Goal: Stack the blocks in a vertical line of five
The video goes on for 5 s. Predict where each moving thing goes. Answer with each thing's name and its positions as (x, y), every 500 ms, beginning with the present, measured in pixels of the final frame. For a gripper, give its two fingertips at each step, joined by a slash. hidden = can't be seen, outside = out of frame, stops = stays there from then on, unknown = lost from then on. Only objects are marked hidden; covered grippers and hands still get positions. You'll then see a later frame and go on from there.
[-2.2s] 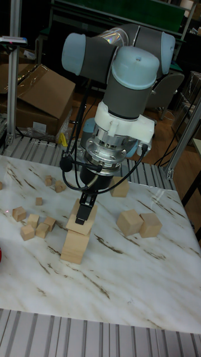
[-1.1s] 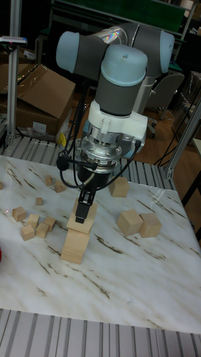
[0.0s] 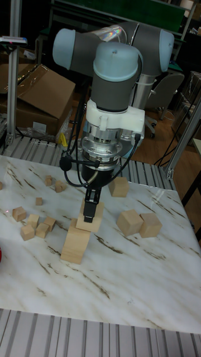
large pale wooden cube: (90, 215) (87, 215) (85, 215) (84, 217) (83, 218) (83, 218) (84, 219) (84, 219) (84, 219) stops
black two-finger gripper: (88, 221)/(91, 210) (85, 221)/(89, 210) (82, 221)/(87, 210) (82, 222)/(86, 212) (81, 223)/(86, 212) (80, 223)/(85, 212) (81, 224)/(86, 213) (81, 224)/(86, 214) (81, 225)/(86, 214) stops

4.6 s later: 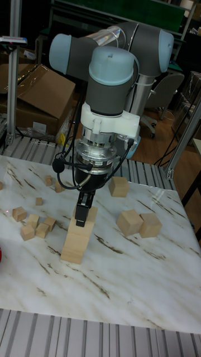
black two-finger gripper: (80, 226)/(85, 215) (80, 226)/(84, 215) (80, 226)/(84, 215) (80, 227)/(84, 215) (79, 228)/(83, 214) (78, 230)/(82, 213) (81, 226)/(85, 209) (86, 223)/(90, 206) (92, 220)/(95, 203) (105, 224)/(108, 206) (117, 227)/(118, 209)

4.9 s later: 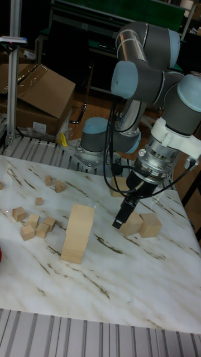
black two-finger gripper: (116, 227)/(118, 209) (118, 229)/(119, 211) (120, 230)/(120, 212) (131, 233)/(129, 214) (144, 235)/(140, 217) (157, 238)/(151, 219) (156, 231)/(147, 211) (154, 224)/(143, 203) (150, 222)/(137, 202) (146, 223)/(132, 203) (141, 224)/(127, 204)

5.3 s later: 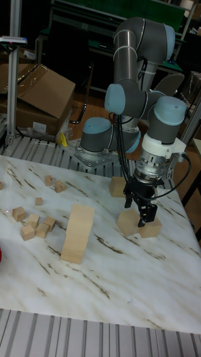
large tan wooden cube: (130, 222) (130, 223) (131, 224) (131, 225) (132, 223) (132, 221) (133, 224) (133, 227) (133, 228) (130, 222) (126, 215)
black two-finger gripper: (141, 226)/(128, 207) (139, 227)/(127, 209) (137, 229)/(127, 213) (135, 231)/(127, 216) (135, 229)/(128, 215) (135, 227)/(128, 213) (135, 229)/(130, 216) (135, 232)/(131, 219) (135, 233)/(131, 220) (131, 226)/(128, 214) (128, 220)/(125, 208)

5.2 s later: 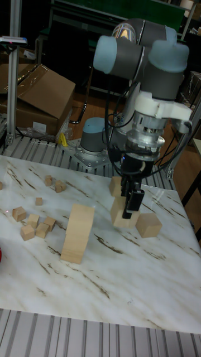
large tan wooden cube: (125, 212) (118, 202) (111, 192) (105, 182) (105, 183) (106, 185) (101, 187) (95, 190) (91, 195) (88, 200) (86, 203)
black two-finger gripper: (126, 217)/(123, 206) (118, 207)/(117, 196) (110, 197)/(111, 187) (102, 186)/(105, 177) (102, 187)/(106, 178) (102, 188)/(107, 180) (97, 191)/(102, 182) (91, 194)/(96, 185) (88, 200)/(93, 190) (85, 205)/(89, 195) (83, 209)/(87, 198)

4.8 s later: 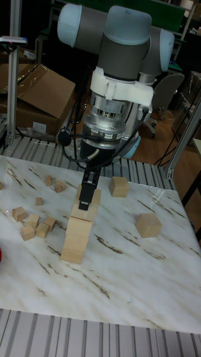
black two-finger gripper: (83, 209)/(87, 199) (83, 209)/(87, 198) (84, 209)/(87, 198) (84, 210)/(87, 198) (84, 212)/(87, 197) (84, 212)/(87, 197) (84, 211)/(86, 195) (84, 210)/(86, 194) (84, 206)/(85, 190) (84, 205)/(85, 190) (84, 205)/(84, 190)

